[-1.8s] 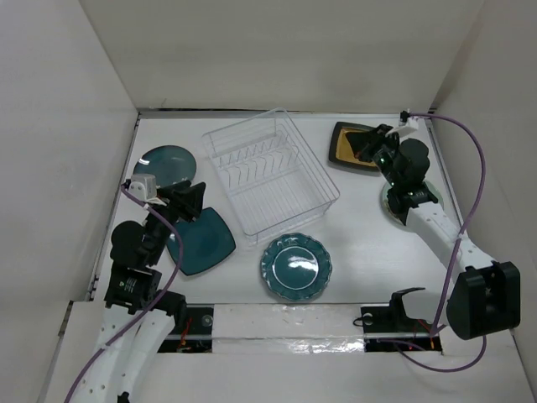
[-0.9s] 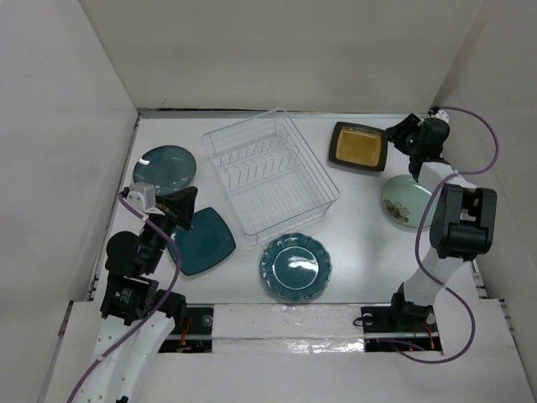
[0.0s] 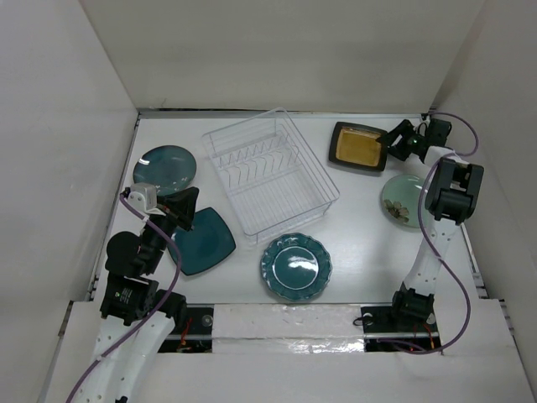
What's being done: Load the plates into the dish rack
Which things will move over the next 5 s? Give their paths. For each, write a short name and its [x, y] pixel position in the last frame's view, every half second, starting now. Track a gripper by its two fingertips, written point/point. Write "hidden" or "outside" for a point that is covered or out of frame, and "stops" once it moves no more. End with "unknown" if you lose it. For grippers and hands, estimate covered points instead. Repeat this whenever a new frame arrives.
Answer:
black and yellow square plate: [358, 147] [353, 147] [349, 151] [367, 107] [340, 103] [318, 105] [308, 119] [308, 119] [302, 127] [297, 134] [293, 143]
robot's right gripper: [376, 142]/[384, 151] [371, 148]/[374, 152] [370, 152]/[370, 152] [388, 111]/[388, 111] [352, 84]/[352, 84] [334, 93]/[334, 92] [322, 104]/[322, 104] [320, 105]/[321, 105] [309, 114]/[309, 114] [298, 117]/[298, 117] [291, 123]/[299, 118]

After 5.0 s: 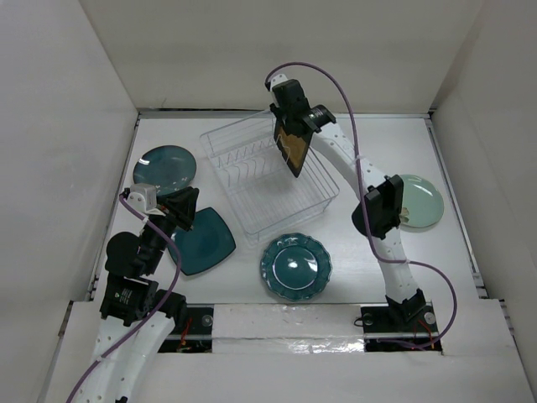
light green flower plate: [412, 201] [412, 201] [412, 201] [410, 200] [401, 193] [390, 185] [383, 145] [299, 101] [281, 110] [278, 117] [276, 122]
robot's right gripper: [291, 123]/[299, 118] [291, 121]/[305, 115] [399, 148]/[399, 148] [438, 208]/[442, 225] [422, 204]/[422, 212] [404, 203]/[404, 203] [408, 166]/[408, 166] [325, 95]/[325, 95] [299, 106]/[299, 106] [293, 109]/[293, 109] [295, 112]/[295, 112]

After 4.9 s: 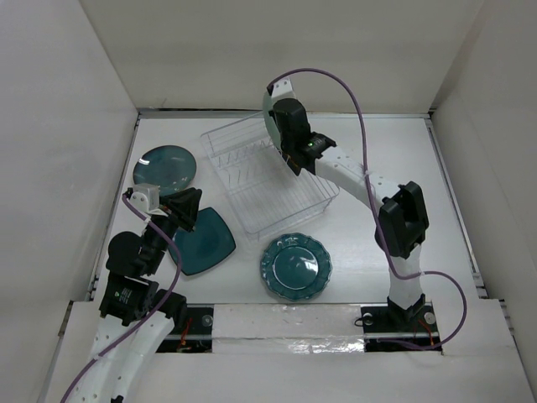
light green flower plate: [275, 120] [277, 130] [279, 138] stops
teal scalloped plate: [295, 267] [295, 267] [295, 267] [295, 267] [295, 267] [295, 267] [289, 272] [283, 278] [275, 256] [268, 179] [272, 129]
robot's right gripper: [294, 113]/[294, 113] [296, 111]/[296, 111] [290, 134]/[290, 134] [282, 127]/[296, 124] [315, 225]/[329, 224] [315, 256]/[328, 260] [311, 260]/[311, 260] [308, 266]/[308, 266] [297, 244]/[297, 244] [291, 154]/[291, 154] [293, 109]/[294, 109]

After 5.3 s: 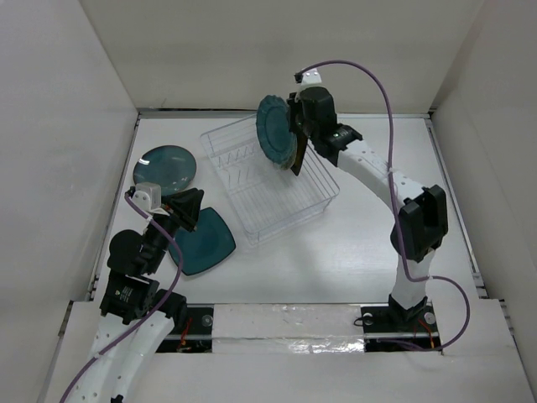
teal scalloped plate: [276, 129] [266, 139] stops
teal square plate: [200, 242] [200, 242] [200, 242] [200, 242] [200, 242] [200, 242] [200, 241] [200, 238] [204, 246] [213, 212] [238, 153]
robot's left gripper: [197, 188]/[202, 189] [197, 188]/[202, 189] [197, 188]/[202, 189] [196, 188]/[200, 190] [195, 190]/[196, 190] [192, 191]/[194, 191] [191, 192]/[193, 192] [192, 191]/[194, 192] [188, 190]/[190, 191] [180, 187]/[182, 187] [178, 186]/[181, 187]
robot's right gripper: [287, 114]/[288, 113] [274, 122]/[275, 122] [259, 136]/[268, 132] [264, 134]/[266, 133] [222, 250]/[231, 248] [208, 264]/[218, 269] [200, 256]/[205, 261] [205, 256]/[205, 256] [220, 274]/[220, 274] [232, 234]/[232, 234] [260, 160]/[260, 160]

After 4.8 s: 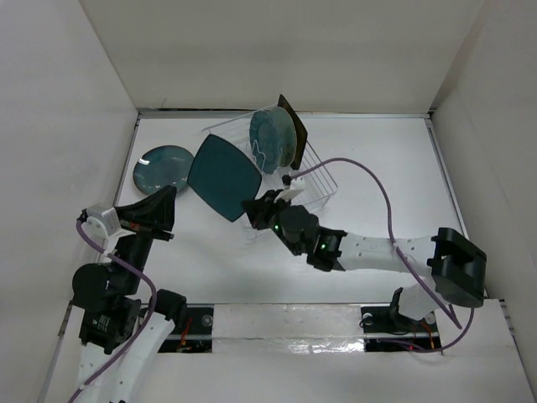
teal square plate: [224, 178] [253, 124] [250, 128] [246, 131] [241, 132] [236, 133] [240, 142] [245, 149] stops
robot's left gripper: [171, 184]/[174, 185] [190, 191]/[193, 191] [194, 189]/[196, 190] [195, 189]/[197, 190] [197, 188]/[199, 189] [197, 188]/[200, 189] [198, 187]/[201, 187] [196, 184]/[199, 184] [193, 181]/[199, 179] [203, 177]/[206, 175] [155, 201]/[162, 185]
robot's right gripper: [244, 199]/[244, 199] [267, 143]/[267, 143] [266, 143]/[266, 143] [263, 147]/[263, 147] [258, 146]/[258, 146] [255, 144]/[255, 144] [254, 161]/[254, 161] [251, 173]/[259, 173] [241, 170]/[263, 169] [275, 186]/[275, 186] [298, 189]/[302, 187]

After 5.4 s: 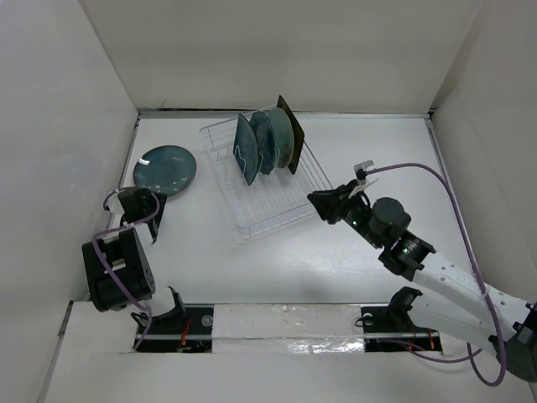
dark teal round plate with white sprigs: [164, 170] [165, 169] [160, 166] [152, 161] [174, 157] [216, 163] [234, 167] [241, 160] [244, 151] [235, 147] [230, 144]
robot's left gripper: [157, 209]/[162, 194] [162, 194]/[164, 183] [157, 183]/[158, 182] [145, 187]/[145, 185] [152, 175]/[153, 173] [192, 180]/[193, 179] [204, 181]/[205, 180] [207, 178]/[219, 177] [166, 170]/[194, 166] stops
robot's right gripper: [307, 195]/[311, 193] [312, 192]/[315, 191] [315, 191]/[319, 189] [309, 194]/[319, 190] [289, 186]/[309, 176] [254, 173]/[273, 164] [248, 174]/[251, 172] [253, 168]/[254, 167] [270, 148]/[271, 148] [248, 132]/[250, 131] [242, 146]/[244, 146]

